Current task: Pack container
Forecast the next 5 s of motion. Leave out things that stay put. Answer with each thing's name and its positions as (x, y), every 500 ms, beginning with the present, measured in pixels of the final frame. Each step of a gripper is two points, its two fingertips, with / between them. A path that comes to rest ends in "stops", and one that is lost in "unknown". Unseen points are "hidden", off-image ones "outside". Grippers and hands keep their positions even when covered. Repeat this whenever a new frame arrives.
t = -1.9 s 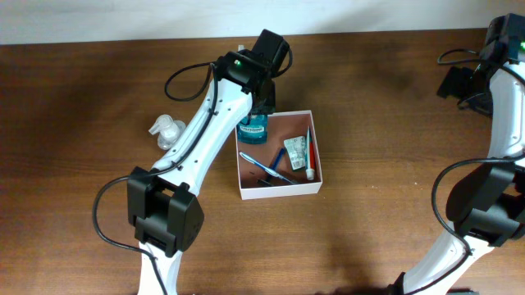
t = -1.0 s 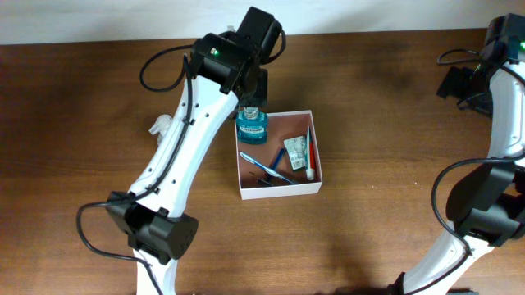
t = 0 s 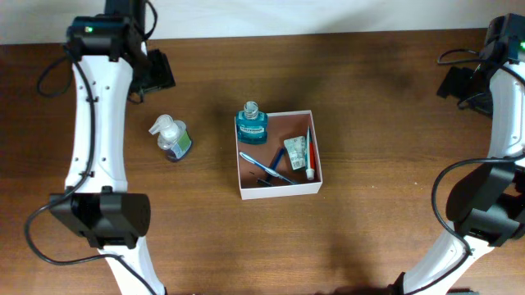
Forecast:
clear soap pump bottle: (172, 138) (172, 138) (172, 138) (172, 138) (170, 135) (174, 128) (198, 118) (228, 118) (257, 123) (280, 134) (273, 133)
robot's left gripper: (134, 94)/(166, 85) (136, 99)/(165, 102) (150, 116)/(176, 124) (157, 119)/(173, 126) (160, 120)/(171, 125) (163, 101)/(175, 107) (191, 96)/(203, 106) (236, 90)/(245, 104) (264, 98)/(270, 111) (283, 112)/(286, 125) (277, 113)/(281, 125)

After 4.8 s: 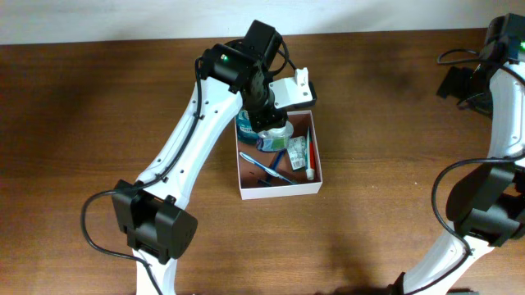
clear soap pump bottle: (274, 133) (271, 133) (268, 133) (265, 134) (262, 135) (264, 136) (260, 140) stops
robot's left gripper: (279, 111)/(283, 124) (274, 112)/(278, 124) (265, 110)/(269, 122) (263, 112)/(267, 124) (263, 112)/(267, 124) (264, 109)/(269, 124) (269, 106)/(276, 125) (127, 39)/(164, 42) (92, 49)/(139, 42) stops

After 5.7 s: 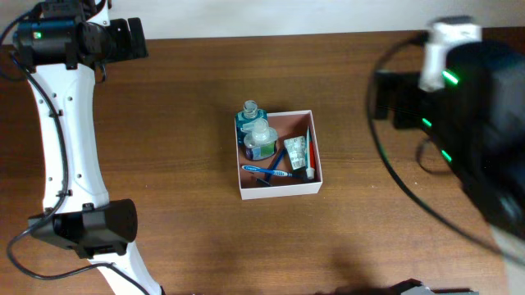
robot's left gripper: (92, 50)/(139, 42) (92, 50)/(139, 42) (92, 50)/(139, 42) (92, 50)/(139, 42) (92, 50)/(139, 42) (92, 50)/(139, 42) (92, 50)/(139, 42) (92, 50)/(139, 42) (92, 52)/(140, 45) (41, 58)/(102, 46) (14, 141)/(89, 126)
robot's right gripper: (380, 76)/(444, 71) (423, 127)/(485, 130) (387, 157)/(434, 156) (379, 168)/(424, 166) (376, 176)/(417, 179) stops

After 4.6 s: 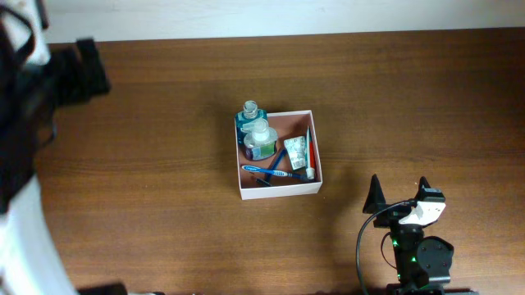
robot's left gripper: (30, 70)/(96, 58) (18, 158)/(91, 142) (77, 180)/(131, 168) (93, 185)/(142, 173) (111, 184)/(157, 177) (128, 189)/(171, 185) stops

